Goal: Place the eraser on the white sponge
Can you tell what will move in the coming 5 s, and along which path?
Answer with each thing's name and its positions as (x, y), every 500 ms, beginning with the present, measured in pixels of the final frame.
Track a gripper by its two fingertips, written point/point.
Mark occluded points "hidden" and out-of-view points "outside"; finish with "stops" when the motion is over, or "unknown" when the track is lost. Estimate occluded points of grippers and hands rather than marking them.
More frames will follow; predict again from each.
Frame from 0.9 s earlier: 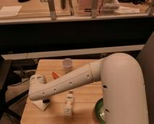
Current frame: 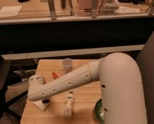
robot gripper: (45, 103)/(47, 99) (45, 103)/(47, 98) (45, 103)/(47, 98) (45, 103)/(47, 98) (45, 103)/(47, 98) (45, 102)/(47, 97) (45, 102)/(47, 97) (45, 102)/(47, 97) (45, 102)/(47, 97) (44, 102)/(47, 95) (44, 102)/(48, 93)

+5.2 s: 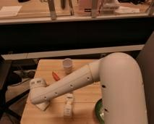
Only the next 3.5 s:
robot gripper: (44, 103)/(49, 92) (44, 103)/(49, 92) (44, 103)/(49, 92) (45, 104)/(49, 93) (46, 105)/(50, 94) (47, 106)/(51, 96) stops

